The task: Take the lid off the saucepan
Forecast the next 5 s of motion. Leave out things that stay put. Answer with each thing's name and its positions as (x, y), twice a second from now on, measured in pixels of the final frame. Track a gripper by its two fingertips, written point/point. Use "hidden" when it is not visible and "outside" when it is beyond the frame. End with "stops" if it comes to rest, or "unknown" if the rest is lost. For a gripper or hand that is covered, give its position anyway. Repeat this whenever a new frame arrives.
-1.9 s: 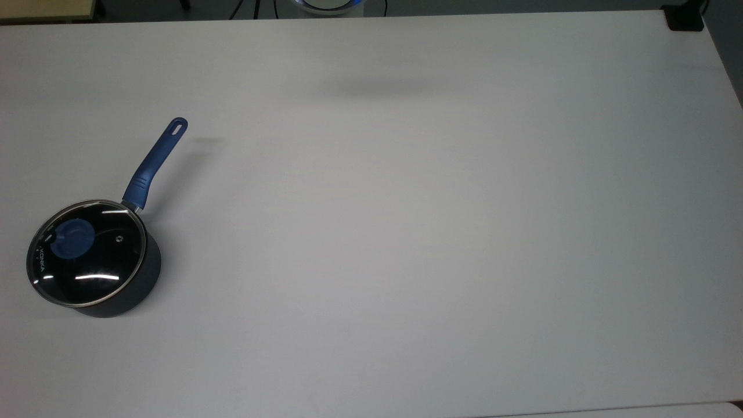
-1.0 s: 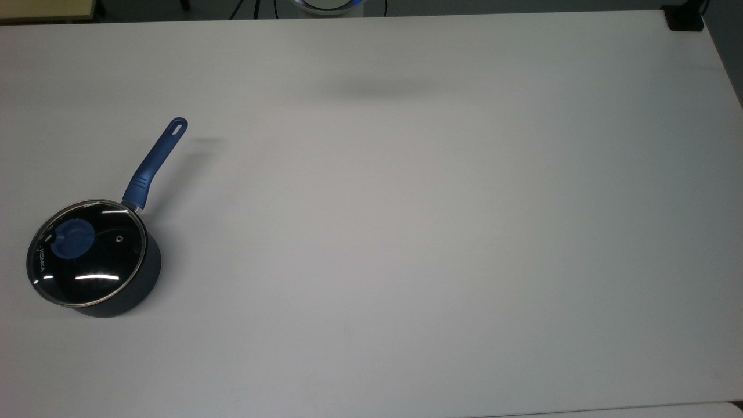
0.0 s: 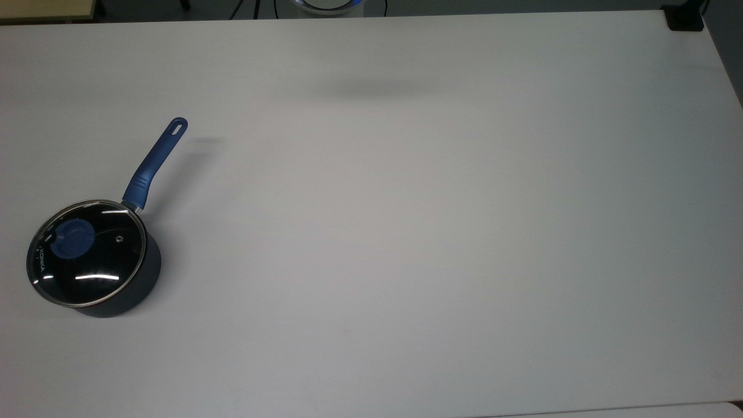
gripper: outside (153, 19)/(224, 27) (56, 115)/(113, 139) (74, 207)/(117, 236) (79, 220)/(111, 253) (61, 220)/(89, 255) (53, 225)/(76, 252) (52, 229)/(72, 251) (57, 236)/(75, 253) (63, 244)/(66, 247) (62, 244)/(63, 245)

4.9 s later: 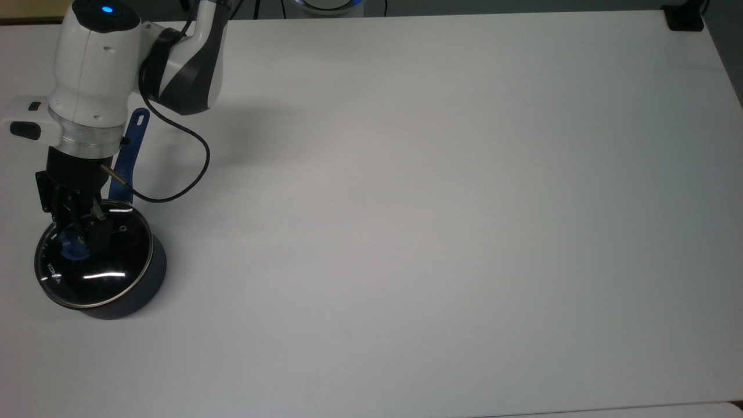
glass lid with blue knob: (93, 254) (89, 244) (89, 240) (95, 240) (99, 242) (103, 244) (106, 252) (110, 258) stops
gripper: (62, 244)/(66, 247) (59, 241)/(59, 241) (60, 241)/(60, 241) (66, 242)/(66, 242) (67, 242)/(67, 242) (68, 238)/(68, 238) (70, 238)/(73, 240) (68, 219)/(97, 251) (91, 222)/(116, 259) (97, 228)/(119, 262) (96, 236)/(112, 261)

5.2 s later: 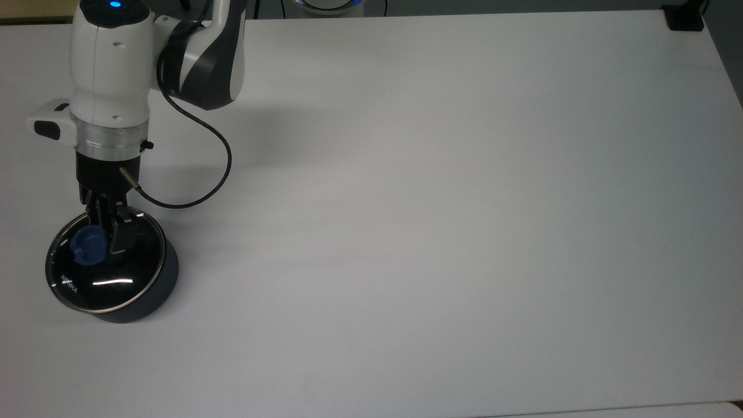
glass lid with blue knob: (106, 260) (91, 267) (91, 267) (91, 267) (91, 267) (91, 267) (89, 265) (88, 263) (91, 264) (98, 260) (134, 231)
gripper: (96, 237)/(112, 261) (94, 241)/(105, 257) (83, 226)/(105, 260) (65, 216)/(69, 255) (66, 224)/(62, 264) (70, 240)/(68, 279) (66, 251)/(66, 277) (65, 249)/(69, 279) (70, 251)/(77, 282) (69, 254)/(76, 280) (67, 236)/(77, 263)

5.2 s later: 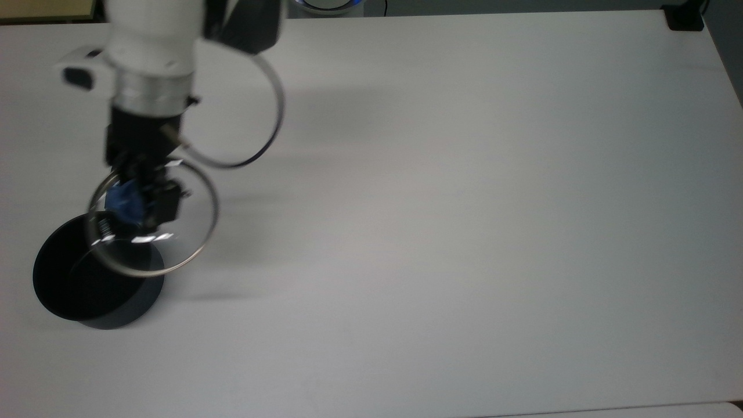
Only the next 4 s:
glass lid with blue knob: (152, 217) (249, 137) (272, 108) (288, 106) (305, 118) (320, 129) stops
gripper: (124, 210)/(142, 236) (229, 133)/(257, 153) (262, 102)/(290, 117) (275, 105)/(302, 118) (300, 121)/(321, 130) (296, 126)/(332, 139) (265, 112)/(311, 140) (244, 55)/(302, 85) (192, 7)/(263, 19)

